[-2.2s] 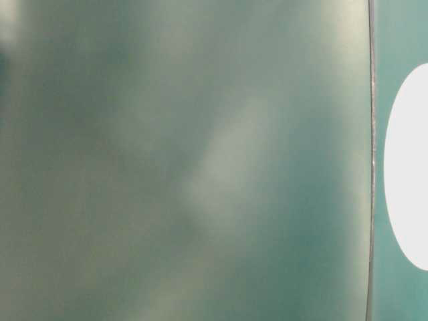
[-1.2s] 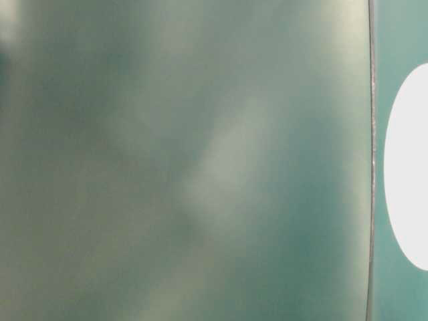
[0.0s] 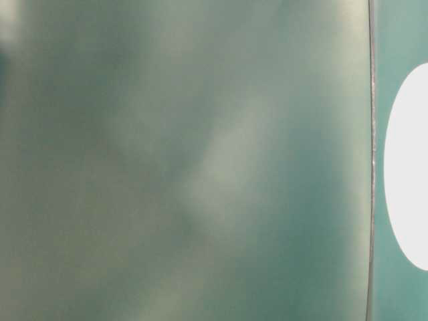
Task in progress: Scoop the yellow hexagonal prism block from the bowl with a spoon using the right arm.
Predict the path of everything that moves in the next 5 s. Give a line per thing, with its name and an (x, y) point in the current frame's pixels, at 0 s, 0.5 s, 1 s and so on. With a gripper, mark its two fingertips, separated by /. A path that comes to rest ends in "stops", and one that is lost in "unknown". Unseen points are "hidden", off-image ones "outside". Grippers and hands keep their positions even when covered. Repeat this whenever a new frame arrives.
red spoon: hidden hidden hidden hidden hidden hidden hidden hidden hidden (369, 41) (381, 56)
robot's right gripper: outside outside outside outside outside outside outside outside outside outside/(326, 1) (334, 15)/(328, 33)

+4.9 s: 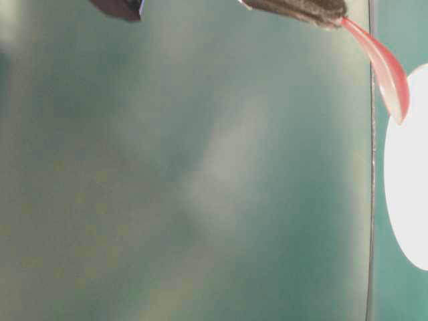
red spoon: (377, 52) (400, 77) (403, 102) (419, 90) (421, 108) (419, 123) (417, 136) (416, 140) (418, 142) (421, 150) (406, 164)
robot's right gripper: (331, 9)/(325, 27) (360, 53)/(354, 66) (368, 84)/(363, 93) (404, 82)/(395, 89) (407, 108)/(396, 111) (394, 134)/(382, 132) (404, 128)/(389, 125) (393, 125)/(379, 122) (399, 128)/(384, 124) (409, 139)/(393, 134) (394, 141)/(379, 136)

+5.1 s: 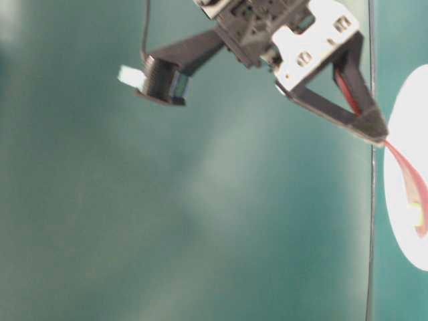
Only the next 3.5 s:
red spoon: (403, 167) (332, 143) (273, 123) (261, 116) (255, 113) (256, 112) (259, 112) (261, 116)
yellow hexagonal block: (416, 215) (336, 186) (270, 162) (258, 158) (251, 155) (253, 155) (255, 155) (257, 159)
robot's right gripper: (376, 140)/(363, 136) (308, 114)/(302, 114) (234, 69)/(235, 76) (227, 67)/(228, 74) (227, 67)/(228, 74) (227, 66)/(229, 73) (229, 65)/(231, 72) (232, 72)/(233, 78)

